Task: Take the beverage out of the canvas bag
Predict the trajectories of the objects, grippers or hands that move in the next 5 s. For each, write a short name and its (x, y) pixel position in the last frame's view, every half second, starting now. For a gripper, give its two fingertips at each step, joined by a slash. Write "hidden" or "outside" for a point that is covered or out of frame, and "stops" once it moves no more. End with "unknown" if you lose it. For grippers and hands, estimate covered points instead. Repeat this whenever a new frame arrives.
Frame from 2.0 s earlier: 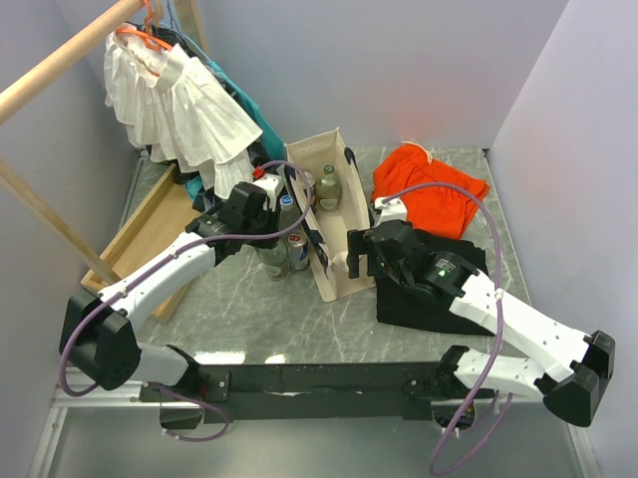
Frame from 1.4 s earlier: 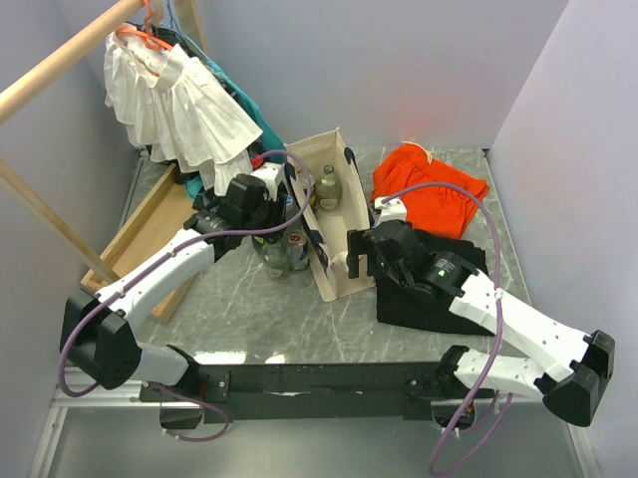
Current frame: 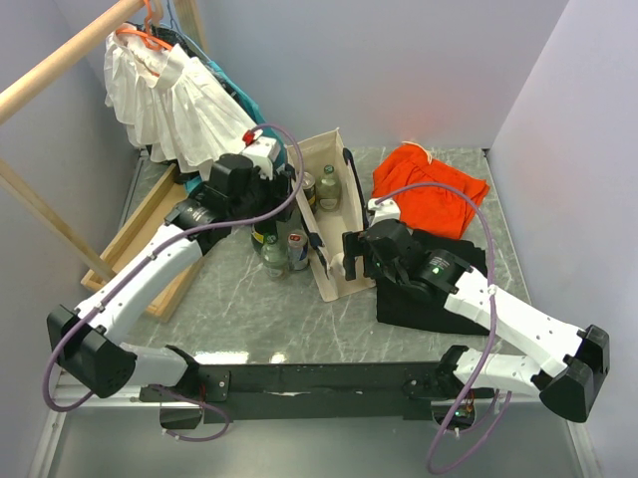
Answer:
robot's left gripper: (269, 197)/(296, 204) (289, 174)/(317, 184) (301, 169)/(331, 181) (313, 169)/(341, 181) (309, 163)/(338, 175) (303, 166)/(332, 180) (297, 169)/(325, 186) (297, 170)/(325, 187) (299, 175)/(326, 190) stops

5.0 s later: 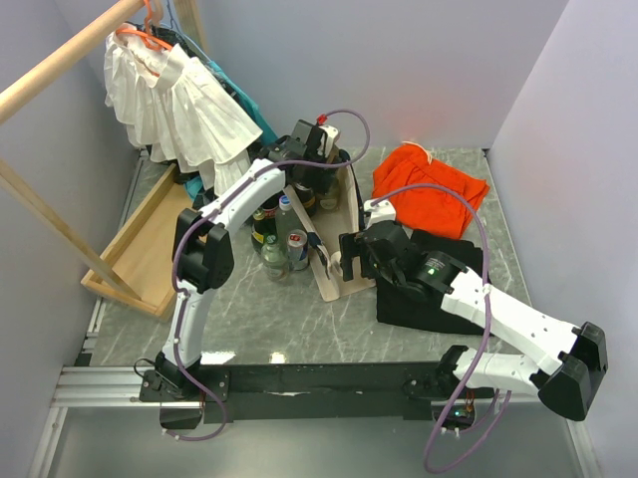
black and yellow can: (307, 198) (307, 198) (306, 198) (305, 198) (304, 197) (304, 196) (303, 195) (303, 189) (302, 181) (301, 172) (301, 170)
robot's left gripper: (297, 176)/(323, 189) (293, 179)/(318, 191) (294, 180)/(313, 189) (294, 180)/(312, 188) (294, 180)/(312, 188) (291, 178)/(309, 187) (292, 178)/(310, 187) (292, 166)/(310, 175) (290, 158)/(309, 168) (288, 149)/(308, 159) (286, 147)/(307, 157)

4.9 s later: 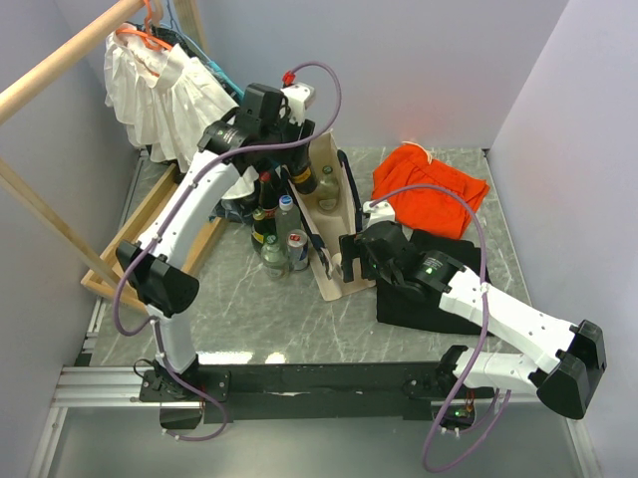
black and yellow can: (301, 171) (300, 163) (296, 166) (291, 172) (287, 192) (286, 215) (286, 236) (290, 252) (293, 260) (294, 266) (296, 269)
robot's left gripper: (287, 148)/(307, 158) (285, 138)/(306, 148) (283, 134)/(304, 144) (275, 144)/(297, 155) (263, 150)/(285, 161) (263, 175)/(283, 187) (269, 206)/(288, 217) (276, 224)/(295, 235) (280, 234)/(299, 245) (279, 241)/(299, 253) (285, 244)/(305, 255)
robot's right gripper: (343, 265)/(378, 256) (343, 265)/(378, 256) (344, 265)/(378, 256) (344, 265)/(379, 257) (345, 264)/(381, 257) (348, 262)/(384, 254) (349, 259)/(386, 252) (350, 256)/(387, 249) (353, 252)/(390, 246) stops

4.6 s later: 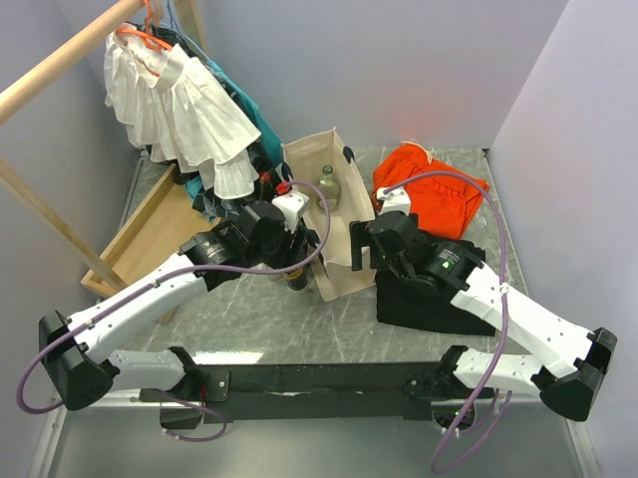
robot's left gripper: (280, 244)/(300, 255) (285, 245)/(306, 256) (287, 248)/(308, 260) (290, 250)/(310, 261) (293, 250)/(312, 261) (293, 251)/(313, 262) (293, 250)/(313, 260) (292, 250)/(312, 260) (291, 252)/(310, 262) (288, 252)/(310, 263) (285, 250)/(313, 263)

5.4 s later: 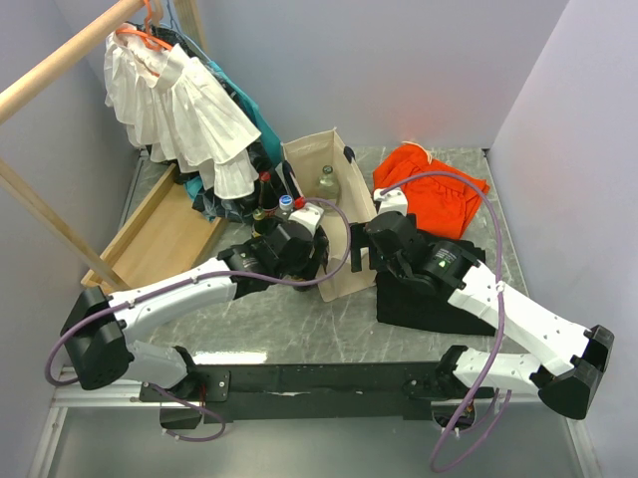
robot's left gripper: (284, 247)/(314, 261) (286, 232)/(319, 247) (297, 211)/(331, 228) (305, 188)/(340, 206) (302, 171)/(335, 185) (311, 153)/(342, 166) (313, 157)/(341, 169) (314, 162)/(342, 173) (314, 165)/(340, 176) stops
robot's right gripper: (353, 253)/(391, 246) (353, 253)/(391, 246) (354, 252)/(392, 245) (357, 254)/(395, 247) (363, 254)/(401, 247) (363, 254)/(401, 247) (361, 256)/(398, 247) (359, 256)/(396, 247) (359, 255)/(396, 246) (364, 249)/(402, 241) (373, 244)/(411, 238)

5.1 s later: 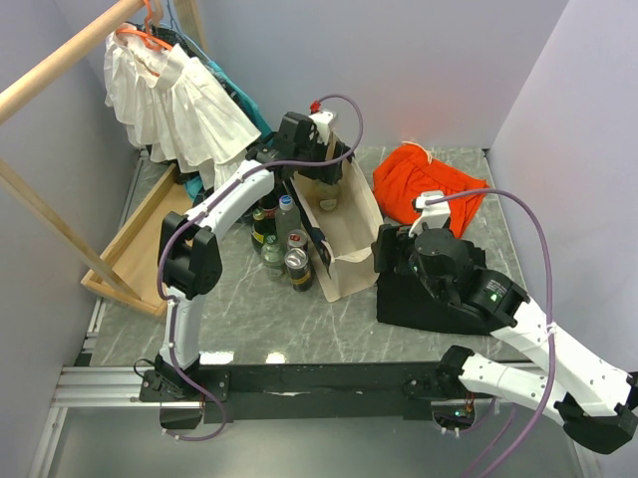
robot's right gripper: (373, 244)/(412, 238) (377, 241)/(416, 236) (386, 238)/(426, 236) (394, 234)/(435, 237) (402, 232)/(443, 236) stops

